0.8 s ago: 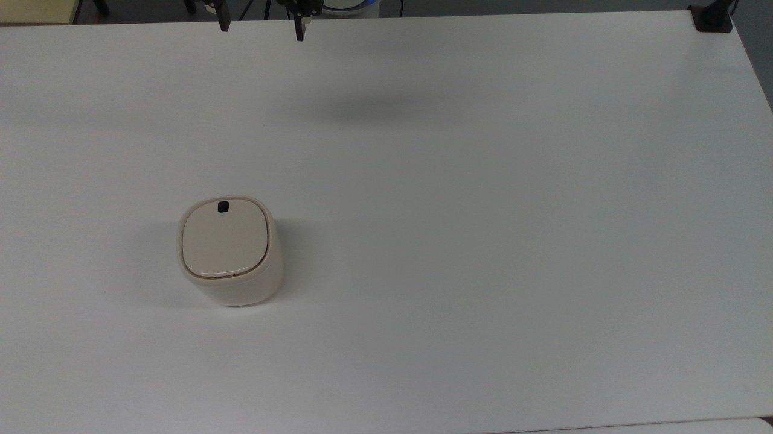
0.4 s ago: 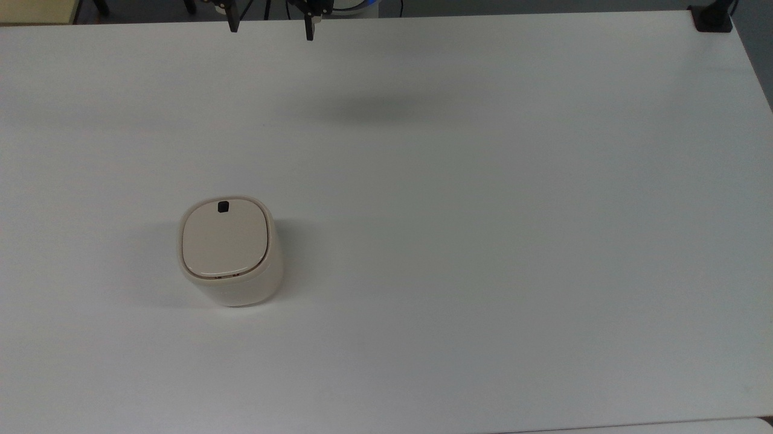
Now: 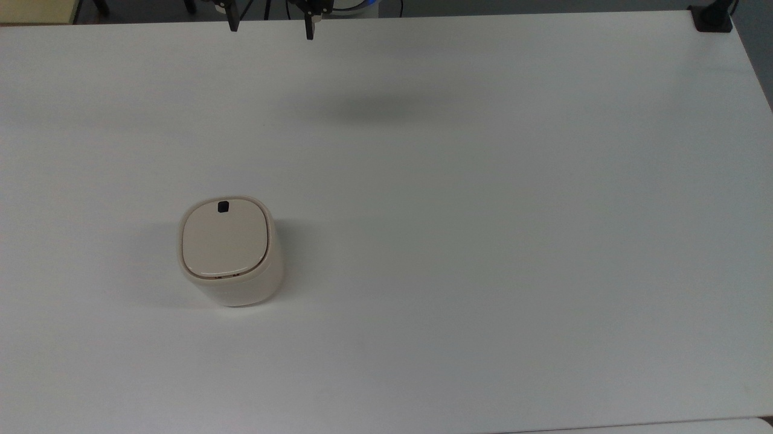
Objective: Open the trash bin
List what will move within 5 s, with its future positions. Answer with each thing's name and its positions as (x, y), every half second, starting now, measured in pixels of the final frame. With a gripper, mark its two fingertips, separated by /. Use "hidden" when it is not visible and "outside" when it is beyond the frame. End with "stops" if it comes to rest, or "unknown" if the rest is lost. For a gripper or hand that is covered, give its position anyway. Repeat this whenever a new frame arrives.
cream trash bin lid: (225, 239) (225, 239) (225, 239) (225, 239) (225, 239) (225, 239) (225, 239) (225, 240) (220, 246) (215, 252) (215, 252)
gripper: (240, 30)/(308, 37) (240, 30)/(308, 37) (239, 53)/(304, 60) (241, 95)/(276, 101) (236, 160)/(236, 161) (219, 178)/(219, 178) (211, 206)/(212, 207) (212, 224)/(214, 225) (194, 203)/(197, 204) (185, 121)/(190, 123) (231, 73)/(250, 80)

